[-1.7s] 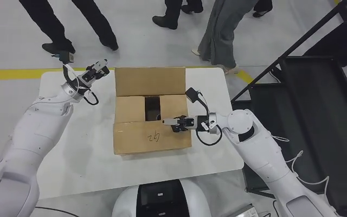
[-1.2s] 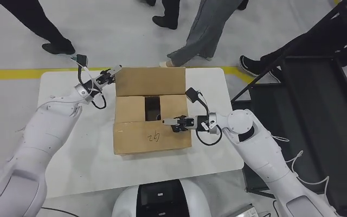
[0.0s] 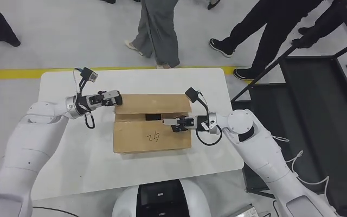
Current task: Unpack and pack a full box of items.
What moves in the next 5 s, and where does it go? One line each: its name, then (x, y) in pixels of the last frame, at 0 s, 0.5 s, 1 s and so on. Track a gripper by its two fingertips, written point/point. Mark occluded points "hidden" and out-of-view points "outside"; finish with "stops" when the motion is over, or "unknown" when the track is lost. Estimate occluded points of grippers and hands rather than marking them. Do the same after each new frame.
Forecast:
robot's left gripper: (124, 97)/(117, 93) (123, 106)/(121, 103) (125, 107)/(123, 104) (123, 118)/(123, 114) (123, 120)/(119, 113) (123, 123)/(125, 117) stops
robot's right gripper: (164, 122)/(172, 126) (164, 122)/(172, 126) (167, 115)/(177, 123) (169, 115)/(179, 123) (170, 115)/(179, 123) (171, 114)/(180, 122) (171, 114)/(180, 122) (171, 114)/(180, 122) (199, 104)/(194, 123) (213, 114)/(207, 135) (224, 107)/(211, 129)

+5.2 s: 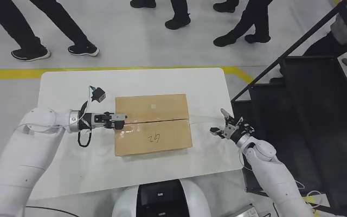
brown cardboard box: (152, 125) (152, 125) (152, 125) (152, 125) (152, 125) (152, 125) (152, 125) (154, 125) (161, 124) stops
clear packing tape strip: (209, 119) (209, 119) (209, 119) (208, 115) (201, 113) (189, 113) (180, 112) (180, 113) (181, 113) (180, 113) (178, 114)
robot's left gripper: (123, 123)/(125, 117) (123, 123)/(129, 118) (118, 123)/(121, 115) (116, 124)/(121, 115) (115, 123)/(120, 113) (114, 124)/(119, 114) (110, 122)/(114, 111) (112, 129)/(119, 117) (130, 124)/(135, 114) (118, 119)/(120, 107) (115, 118)/(116, 106)
robot's right gripper: (223, 108)/(211, 130) (224, 108)/(212, 128) (219, 111)/(216, 117) (220, 109)/(220, 109) (203, 106)/(203, 106) (186, 107)/(186, 107) (172, 109)/(172, 109) (175, 112)/(175, 112) stops

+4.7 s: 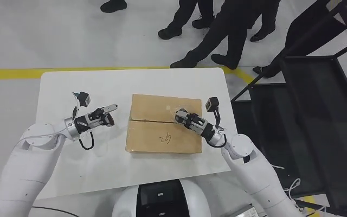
brown cardboard box: (165, 124) (162, 124) (159, 125) stops
clear packing tape strip: (180, 113) (176, 114) (172, 114) (170, 115) (171, 115) (171, 116) (170, 117) (166, 120) (162, 122) (160, 123) (158, 123)
robot's left gripper: (115, 118)/(116, 106) (115, 118)/(116, 106) (115, 118)/(116, 106) (115, 118)/(116, 106) (115, 118)/(116, 106) (115, 118)/(116, 106) (115, 118)/(116, 106) (115, 118)/(116, 106) (112, 116)/(111, 103) (81, 112)/(71, 100) (81, 112)/(71, 100)
robot's right gripper: (175, 112)/(175, 112) (168, 114)/(168, 115) (161, 118)/(161, 118) (160, 115)/(164, 122) (167, 110)/(170, 118) (176, 108)/(179, 121) (163, 110)/(167, 123) (148, 110)/(154, 122) (131, 115)/(140, 125) (137, 111)/(143, 120) (135, 113)/(142, 122)

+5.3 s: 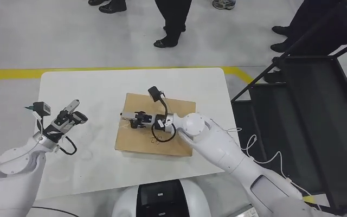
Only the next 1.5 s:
robot's right gripper: (122, 114)/(132, 122) (108, 112)/(120, 119) (104, 109)/(114, 115) (166, 87)/(162, 90)

